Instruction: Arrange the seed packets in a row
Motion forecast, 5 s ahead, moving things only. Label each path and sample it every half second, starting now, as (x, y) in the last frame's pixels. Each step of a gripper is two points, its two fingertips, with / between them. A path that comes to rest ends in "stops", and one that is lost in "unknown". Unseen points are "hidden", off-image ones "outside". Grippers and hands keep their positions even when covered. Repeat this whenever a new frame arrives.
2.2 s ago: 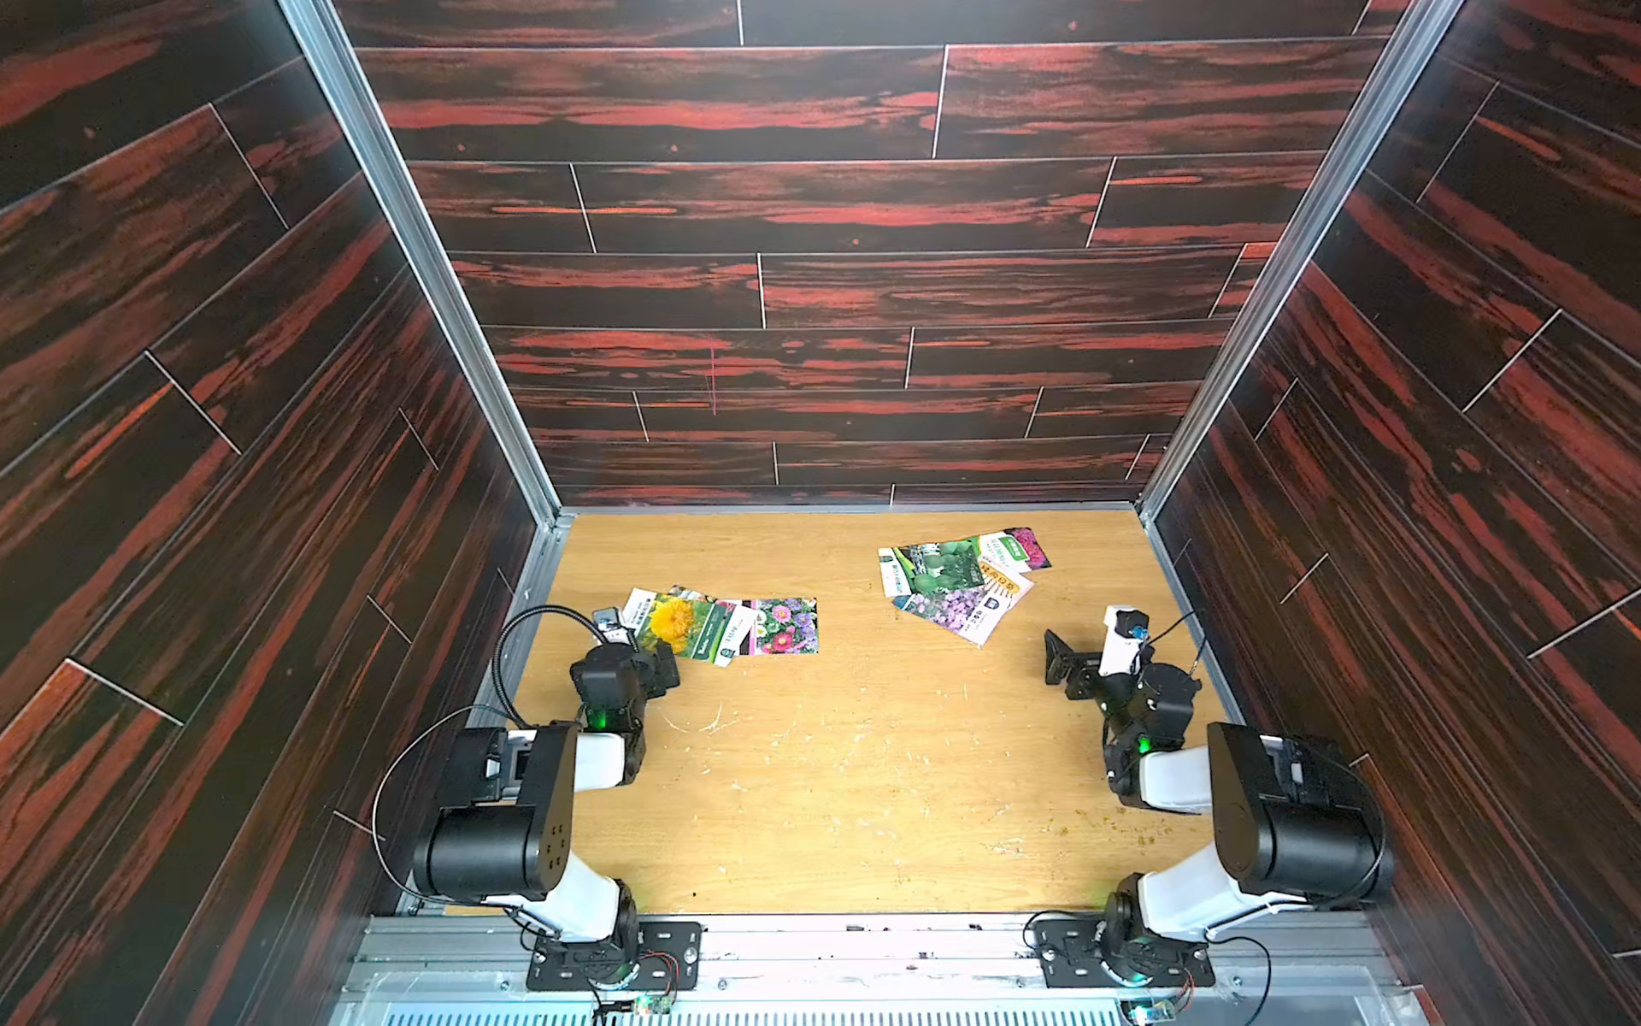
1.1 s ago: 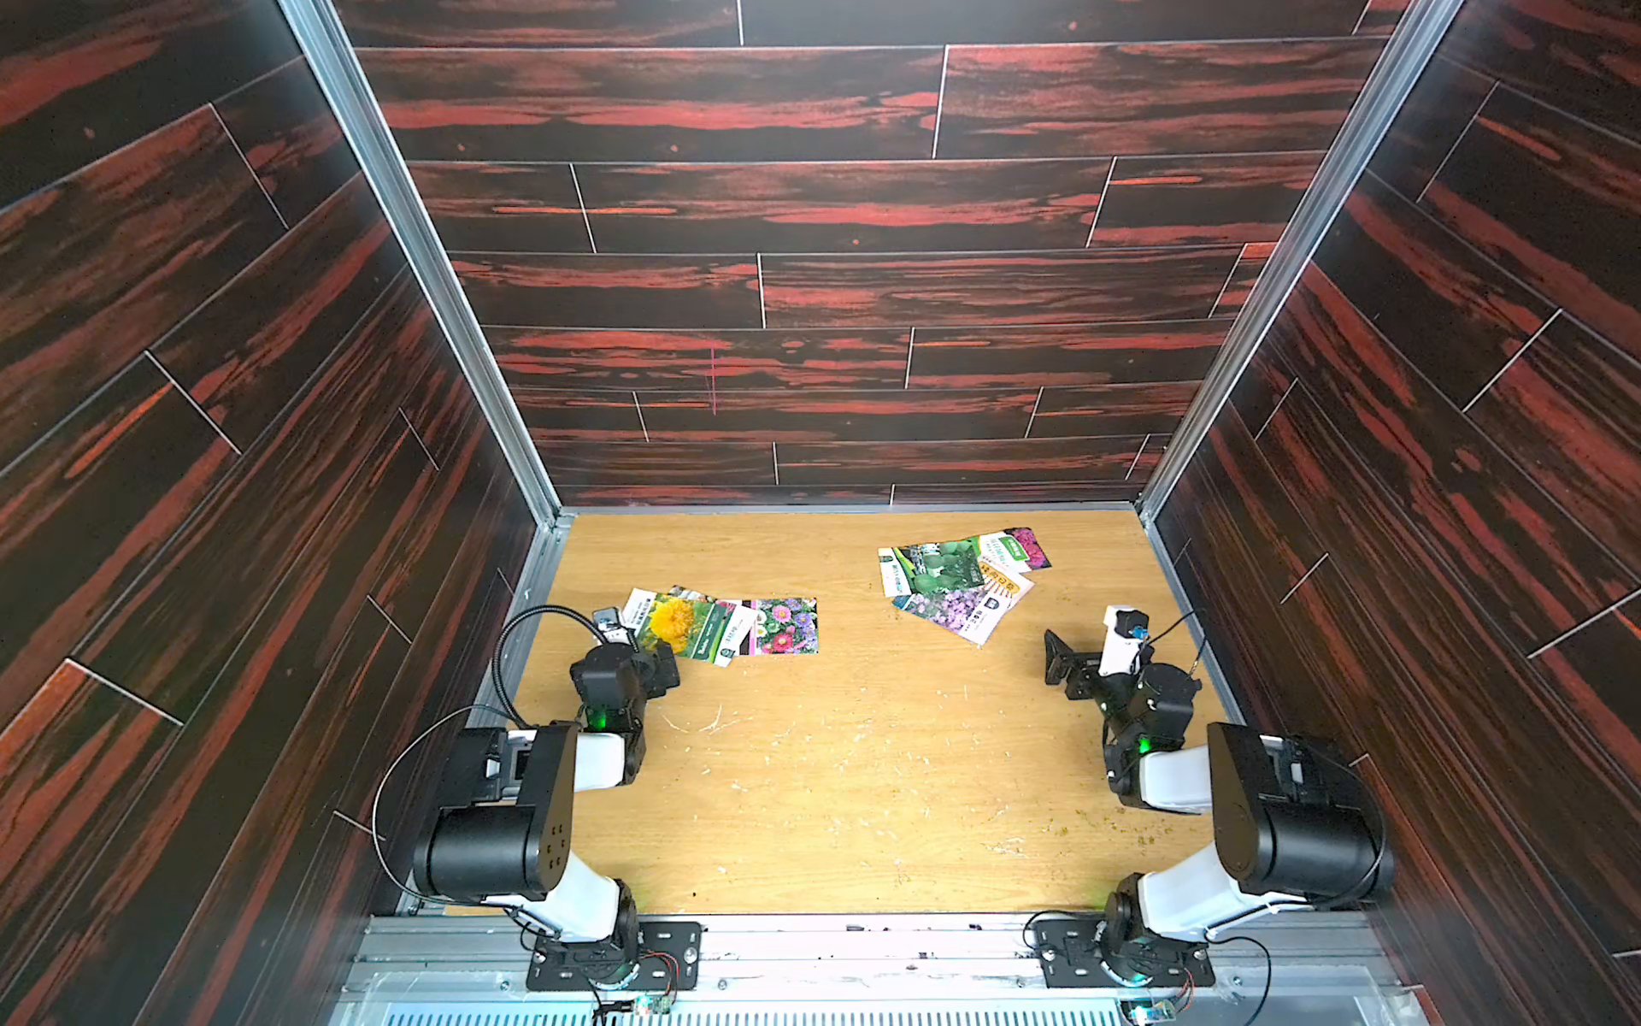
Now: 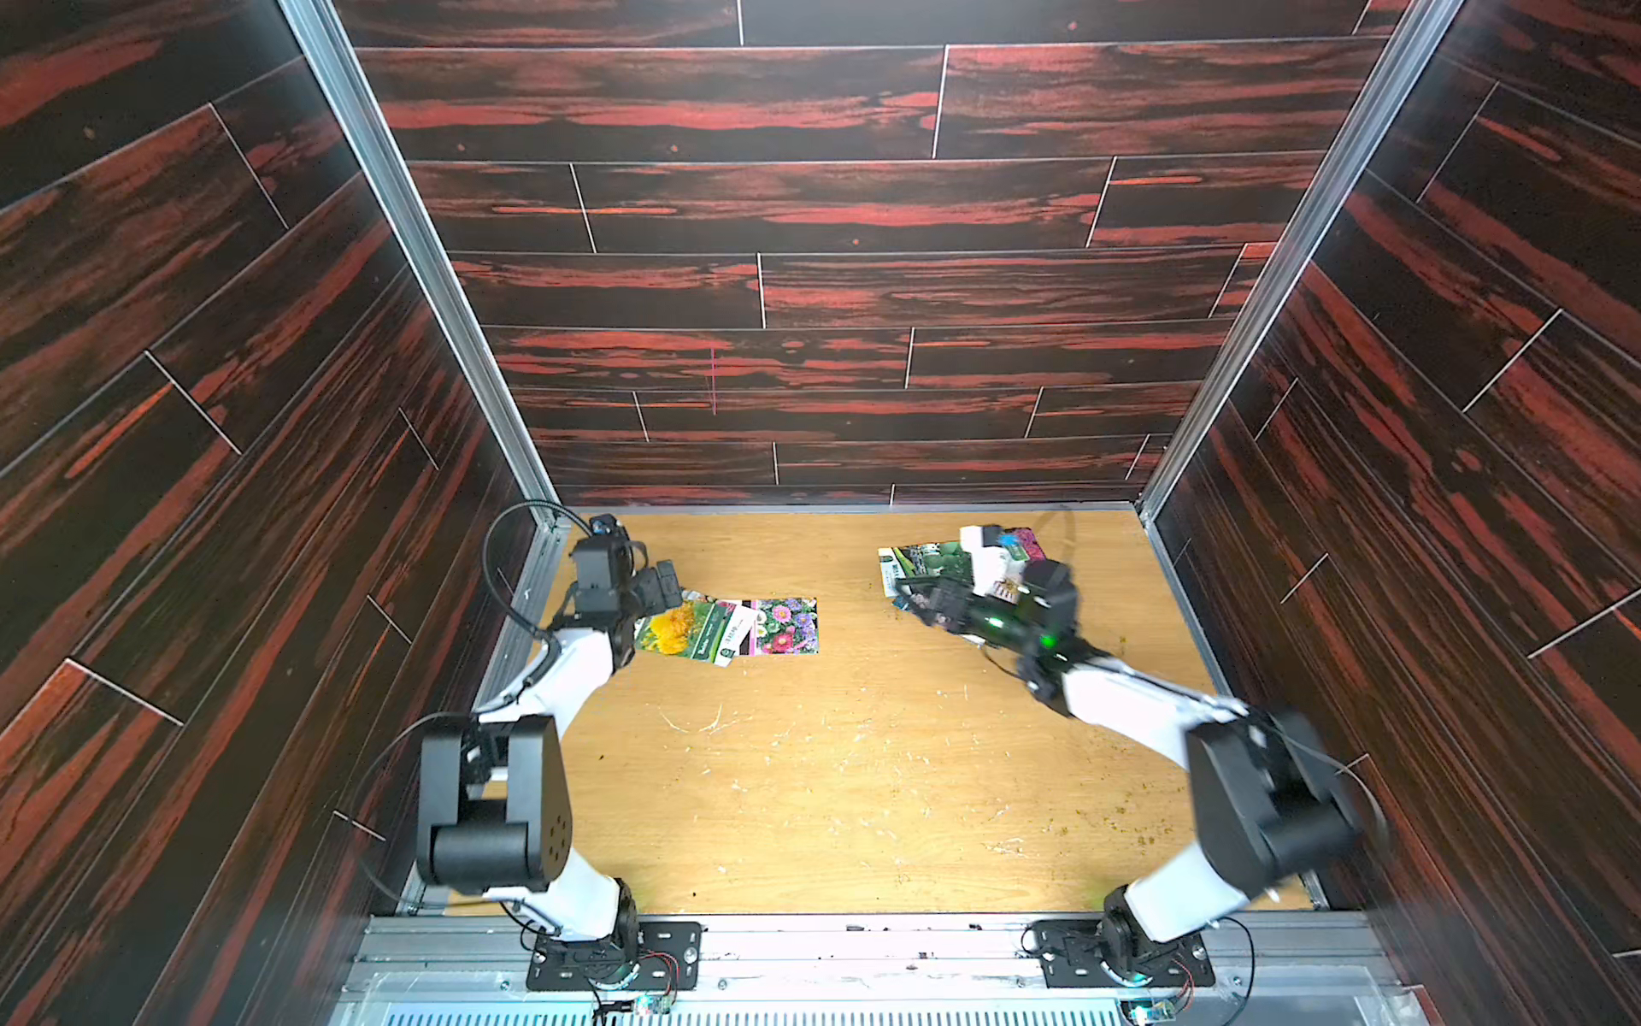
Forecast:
yellow marigold seed packet: (680, 626) (682, 629) (685, 633) (687, 636) (692, 641) (693, 641) (695, 641) (717, 641) (721, 627) (711, 604) (700, 579)
mixed-flower seed packet with green stripe: (703, 623) (706, 625) (709, 627) (713, 628) (721, 628) (721, 628) (721, 628) (728, 630) (725, 619) (712, 596) (698, 572)
robot's left gripper: (607, 588)/(667, 574) (600, 598)/(653, 576) (616, 616)/(659, 593) (669, 628)/(682, 618) (704, 640)/(718, 627) (616, 602)/(649, 585) (627, 638)/(655, 620) (671, 633)/(672, 632) (671, 609)/(672, 609) (656, 611)/(656, 610) (656, 575)/(656, 574)
robot's right gripper: (896, 583)/(921, 587) (781, 602)/(801, 615) (759, 609)/(779, 624) (760, 615)/(779, 631) (754, 638)/(775, 653) (728, 632)/(751, 645) (723, 632)/(751, 646) (721, 627)/(748, 641) (756, 624)/(781, 641) (752, 595)/(765, 621) (745, 591)/(750, 626)

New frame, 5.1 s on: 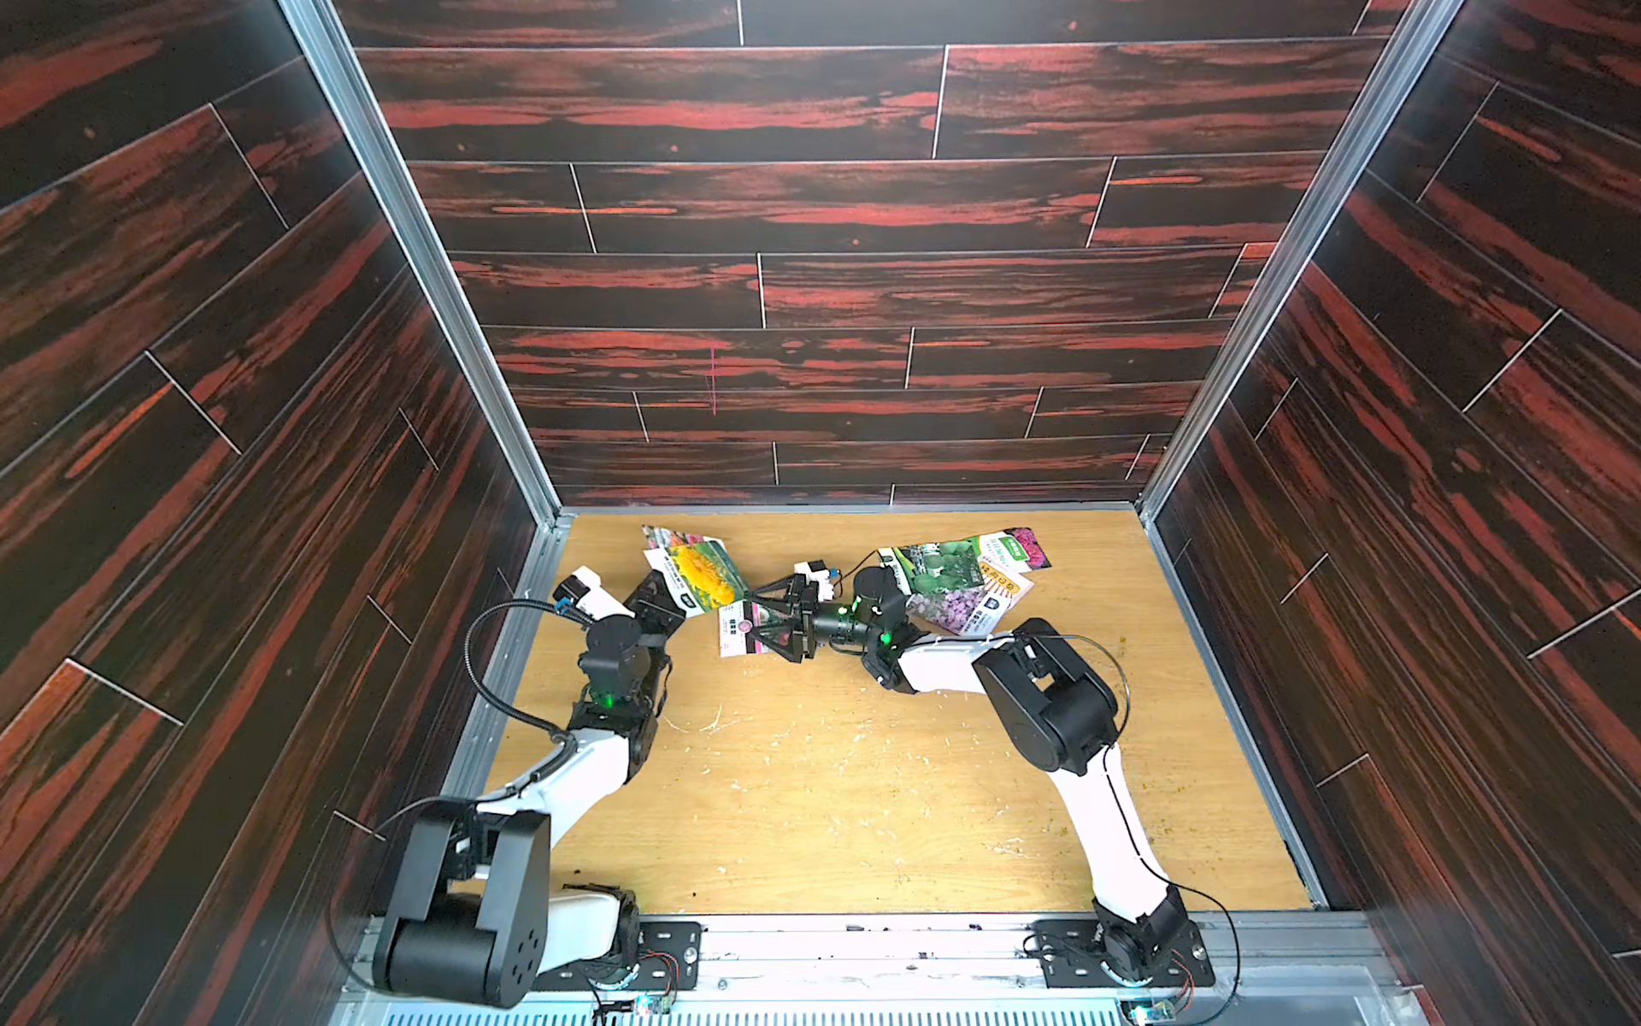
yellow marigold seed packet: (697, 575) (707, 578) (716, 580) (724, 580) (731, 589) (732, 638) (733, 687) (732, 737) (739, 788) (805, 811) (816, 790)
mixed-flower seed packet with green stripe: (695, 567) (704, 568) (714, 569) (723, 569) (731, 574) (732, 594) (733, 615) (733, 631) stops
robot's left gripper: (657, 574)/(657, 573) (661, 577)/(662, 576) (677, 578)/(677, 578) (680, 582)/(681, 581) (704, 579)/(704, 579) (696, 605)/(712, 592) (661, 612)/(705, 583) (635, 639)/(683, 608) (680, 666)/(728, 646) (753, 642)/(790, 641) (772, 675)/(803, 682)
robot's right gripper: (747, 594)/(751, 629) (765, 572)/(766, 608) (762, 567)/(763, 602) (759, 581)/(759, 618) (747, 581)/(747, 600) (759, 603)/(759, 604) (809, 663)/(810, 664) (736, 749)/(736, 749) (771, 797)/(772, 797) (835, 818)/(836, 818) (847, 794)/(847, 794)

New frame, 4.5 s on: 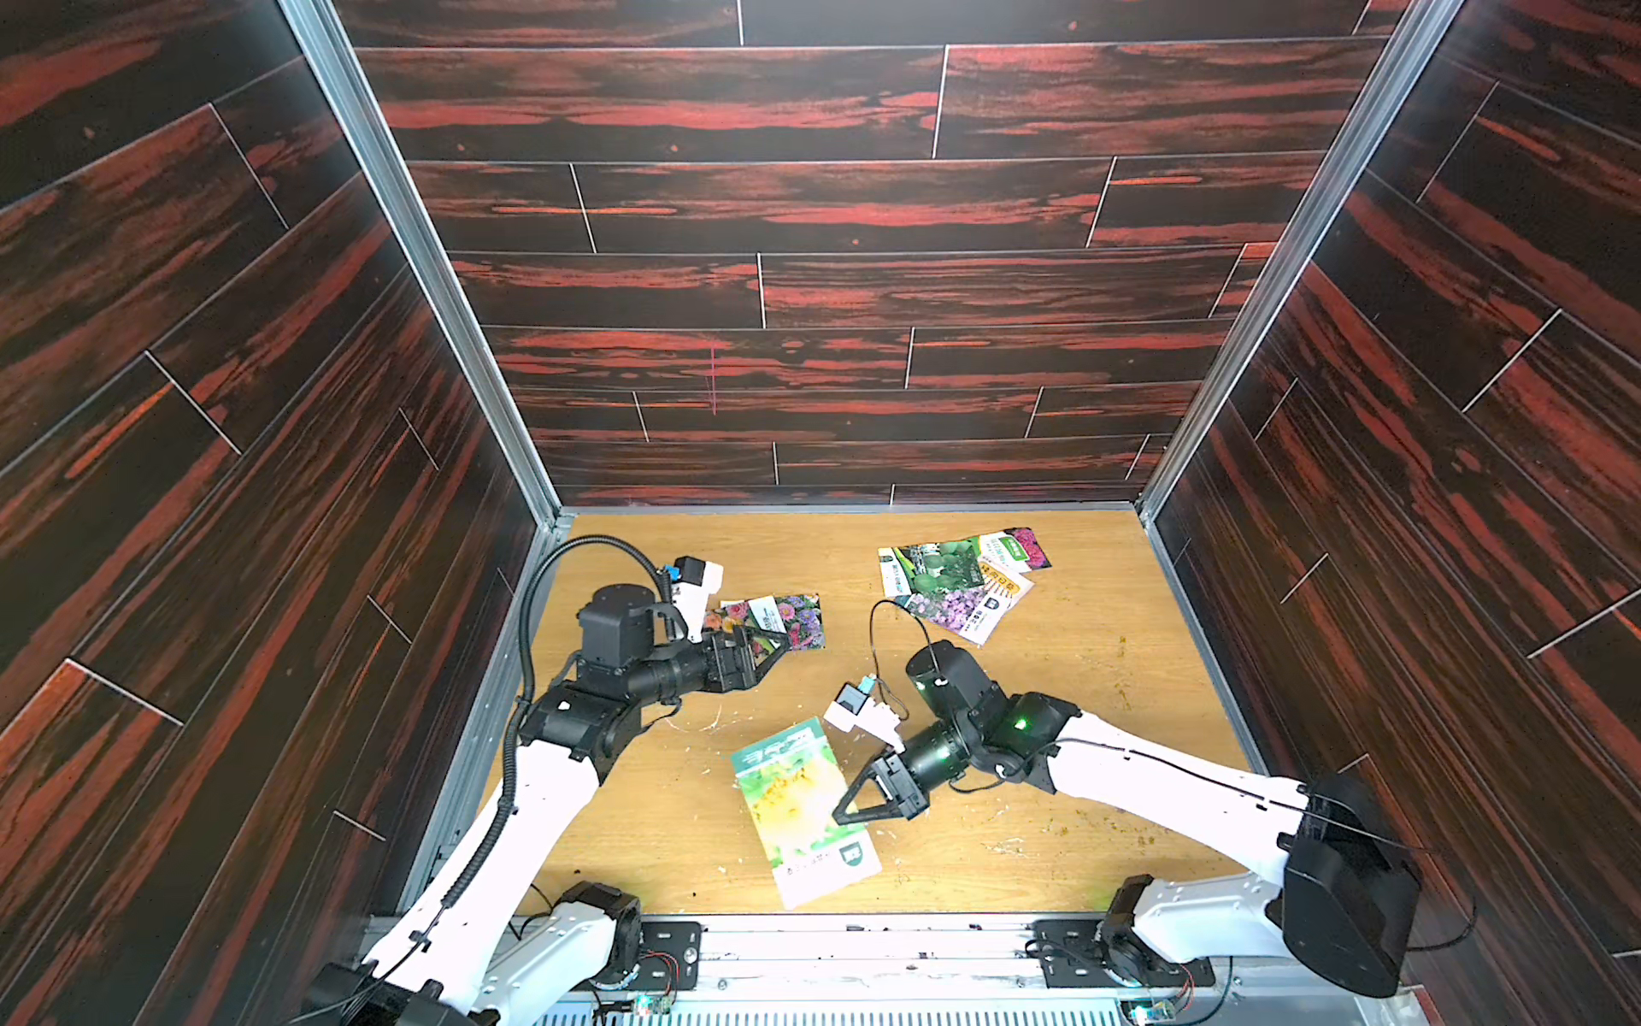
yellow marigold seed packet: (805, 811) (816, 790) (822, 778) (822, 767) (824, 759) (822, 741) (793, 681) (774, 648) (754, 616) (754, 608) (737, 650)
robot's left gripper: (753, 642)/(790, 641) (772, 675)/(803, 682) (797, 692)/(817, 699) (785, 669)/(815, 680) (803, 675)/(827, 687) (819, 697)/(820, 697) (761, 659)/(762, 659) (735, 611)/(736, 611) (721, 614)/(722, 613) (722, 607)/(723, 607) (609, 653)/(661, 618)
robot's right gripper: (835, 818)/(836, 818) (847, 794)/(847, 794) (854, 780)/(854, 780) (853, 772)/(853, 772) (852, 767)/(852, 766) (856, 757)/(856, 755) (855, 697)/(869, 719) (793, 651)/(786, 676) (778, 624)/(766, 646) (758, 623)/(753, 633) (759, 661)/(759, 662)

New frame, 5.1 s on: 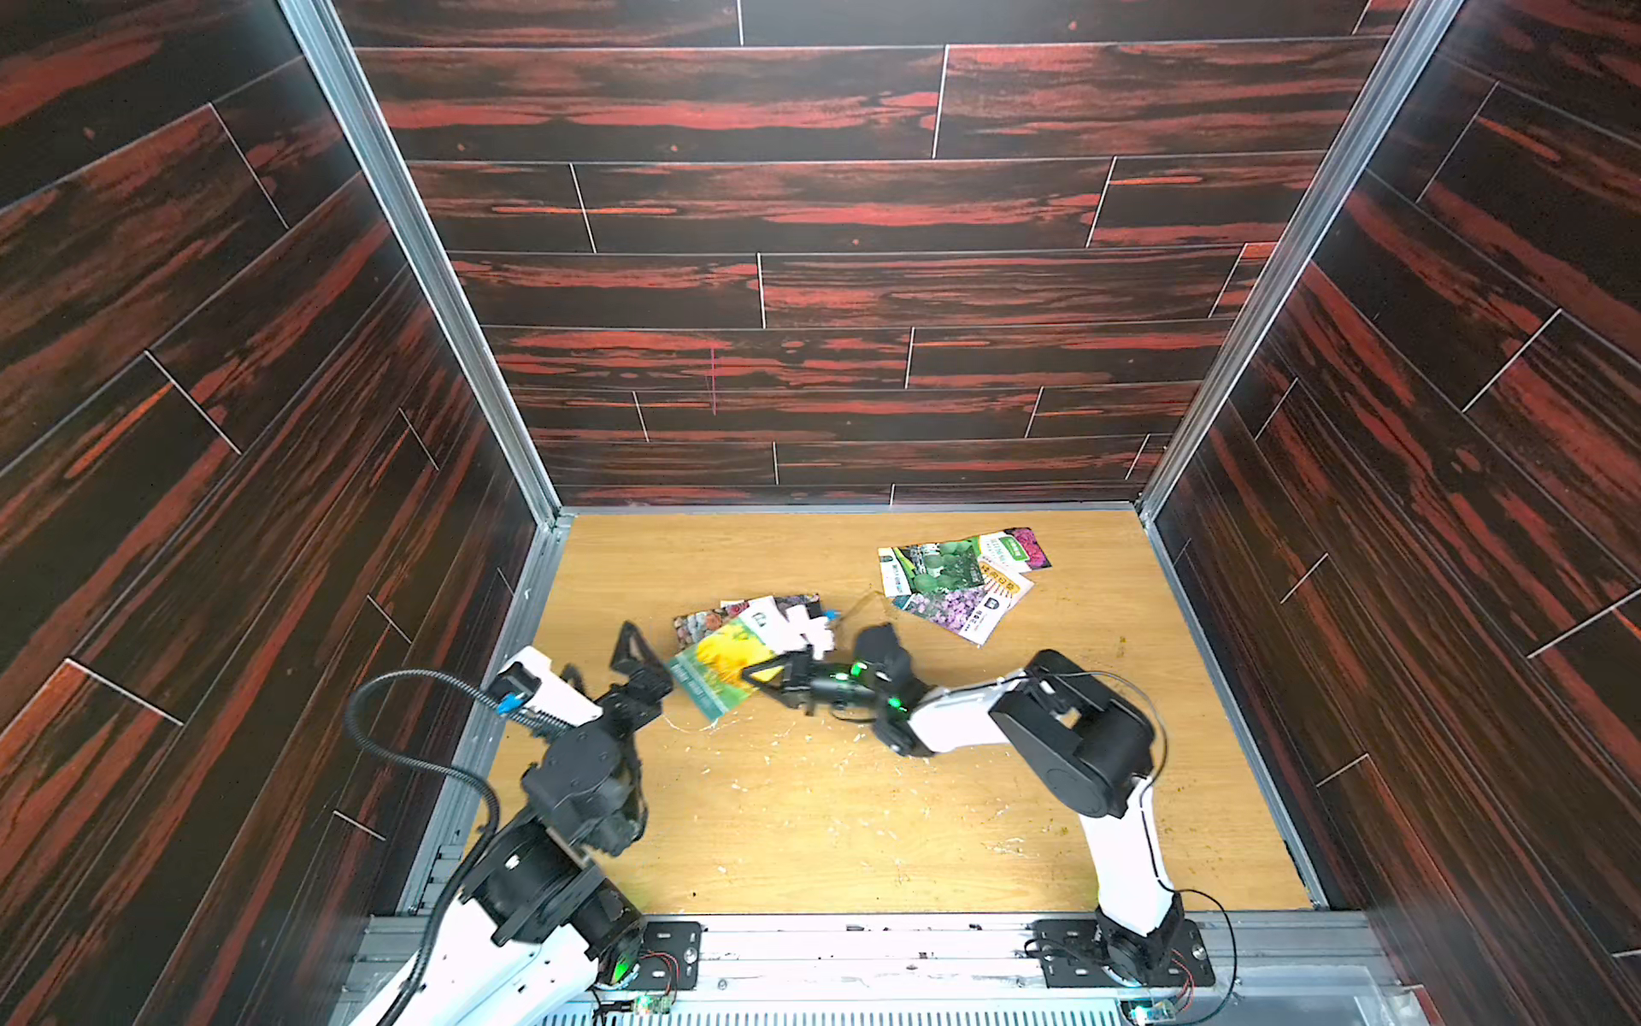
yellow marigold seed packet: (733, 659) (626, 764) stops
mixed-flower seed packet with green stripe: (733, 631) (733, 631) (733, 631) (731, 634) (731, 634) (728, 623) (745, 620) (748, 620) (748, 621) (759, 627) (772, 634)
robot's left gripper: (577, 666)/(634, 627) (564, 665)/(641, 632) (576, 664)/(653, 636) (592, 652)/(668, 627) (629, 619)/(681, 589) (662, 612)/(698, 576) (709, 615)/(710, 614) (680, 590)/(699, 572) (695, 596)/(714, 580) (714, 606)/(717, 603) (722, 597)/(723, 597)
robot's right gripper: (741, 675)/(741, 675) (631, 771)/(631, 771) (626, 768)/(655, 771) (694, 731)/(741, 733) (723, 655)/(747, 682) (715, 608)/(729, 645) (728, 619)/(736, 645) (764, 624)/(783, 651) (769, 614)/(800, 631) (774, 604)/(805, 621) (792, 622)/(821, 639)

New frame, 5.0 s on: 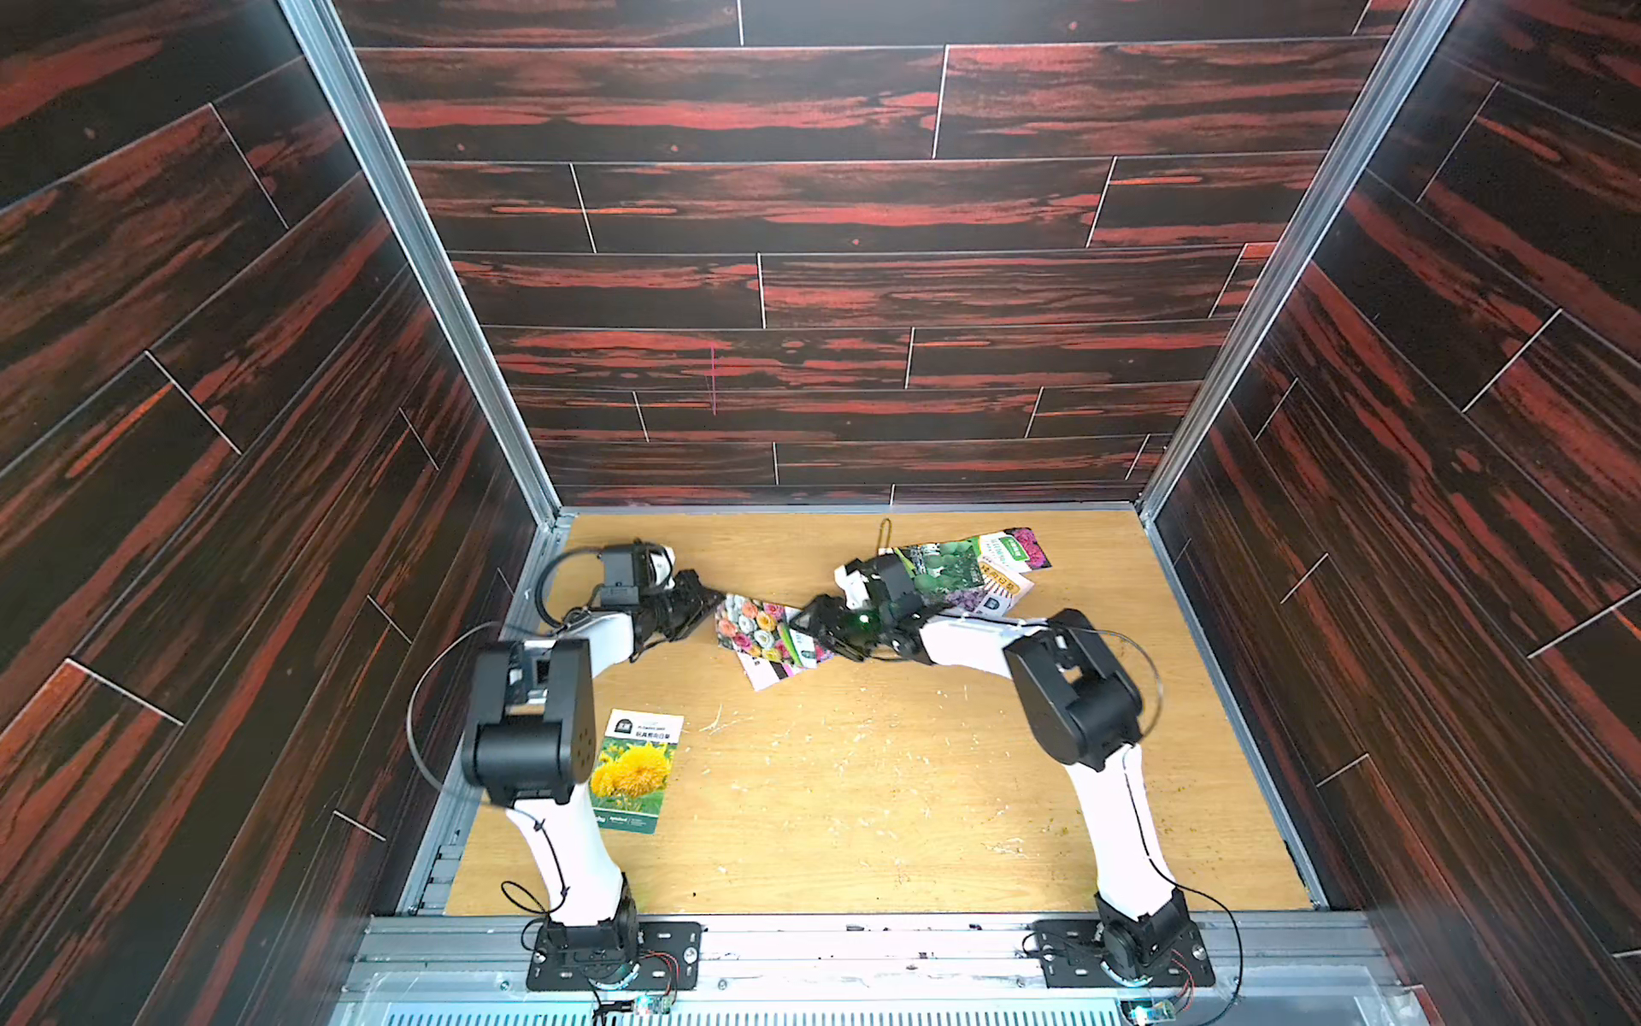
mixed-flower seed packet with green stripe: (772, 634) (794, 659) (810, 685) (818, 696) (784, 715) (731, 737) (717, 745) (713, 754) (705, 761) stops
robot's left gripper: (722, 597)/(723, 596) (757, 595)/(758, 594) (805, 624)/(805, 624) (813, 636)/(813, 636) (773, 617)/(790, 611) (623, 591)/(663, 574) (593, 613)/(634, 591) (595, 628)/(636, 606) (597, 628)/(638, 607) (601, 636)/(642, 615) (657, 647)/(695, 628)
robot's right gripper: (792, 622)/(821, 639) (870, 623)/(892, 640) (876, 662)/(892, 669) (846, 691)/(850, 693) (821, 693)/(822, 693) (740, 741)/(741, 742) (736, 748)/(737, 749) (728, 758)/(729, 758) (707, 759)/(731, 773) (725, 760)/(771, 782) (807, 698)/(846, 720)

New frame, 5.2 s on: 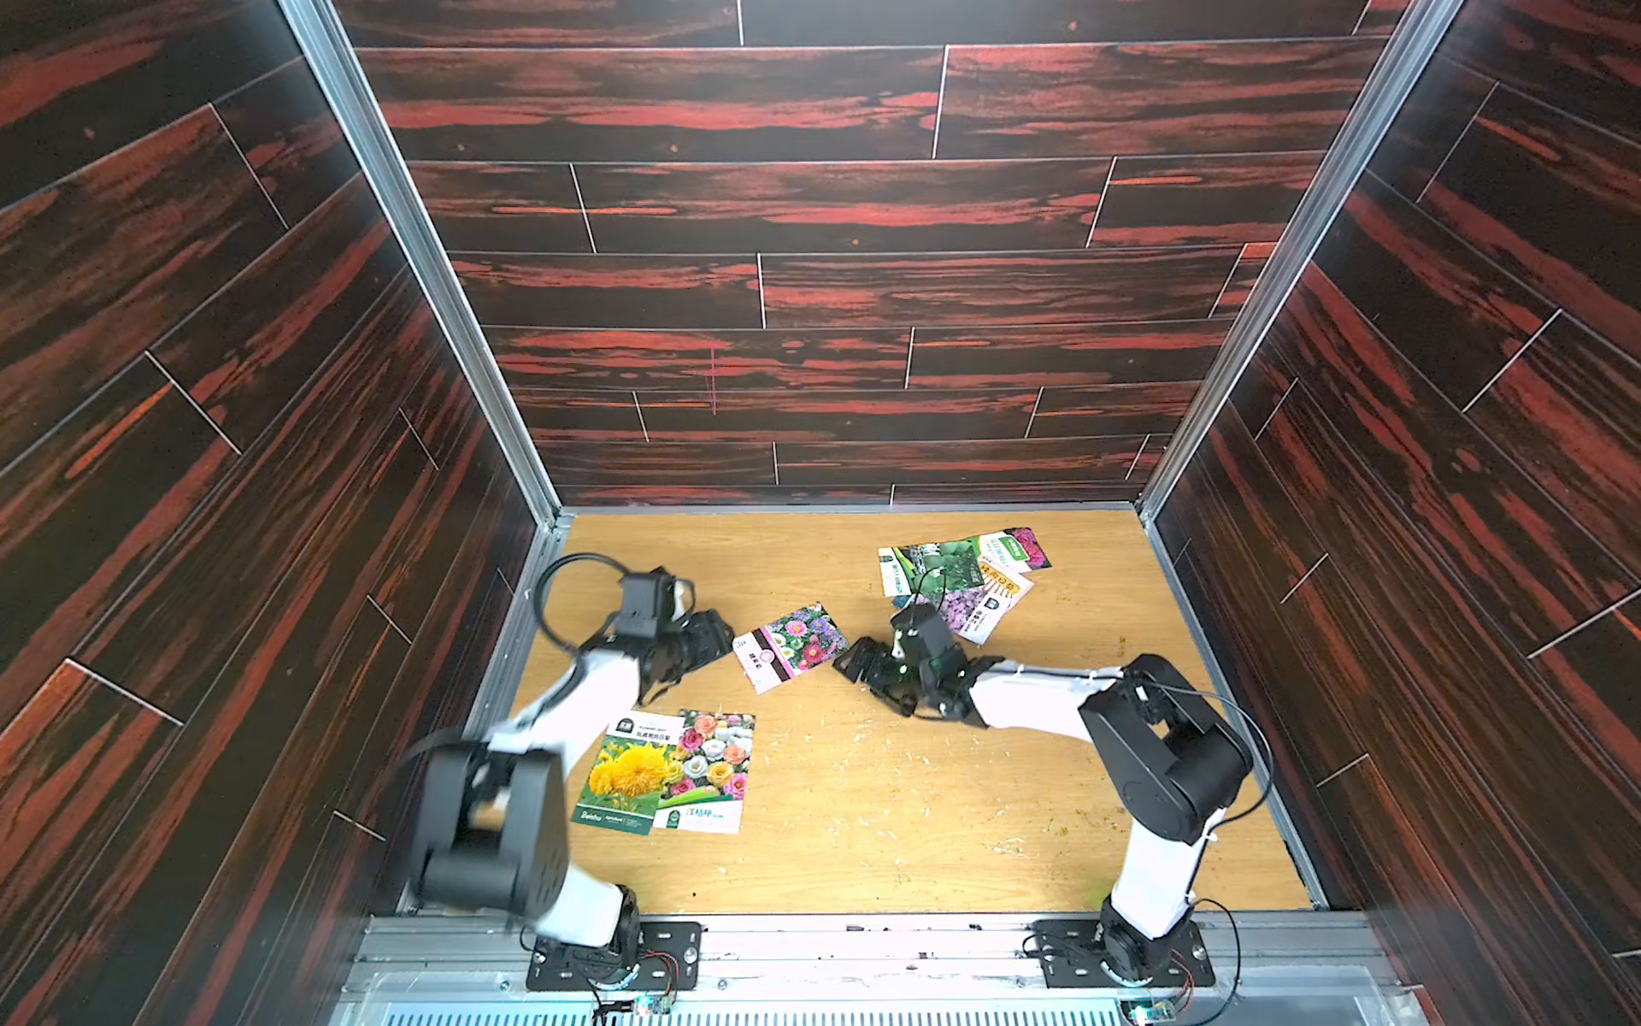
pink-flower seed packet with purple stripe: (790, 646) (790, 644) (788, 630) (794, 605) (842, 580) (842, 597) (833, 689) (814, 779) (795, 774) stops
robot's left gripper: (697, 650)/(732, 633) (722, 645)/(754, 628) (779, 651)/(780, 651) (789, 613)/(790, 612) (840, 609)/(840, 609) (813, 621)/(849, 608) (660, 624)/(719, 594) (665, 644)/(725, 616) stops
robot's right gripper: (836, 663)/(870, 687) (832, 623)/(860, 646) (817, 629)/(841, 651) (844, 641)/(858, 666) (851, 616)/(851, 620) (853, 623)/(854, 623) (862, 729)/(863, 729) (841, 814)/(842, 815) (825, 798)/(826, 798) (813, 789)/(814, 790) (810, 789)/(834, 798)

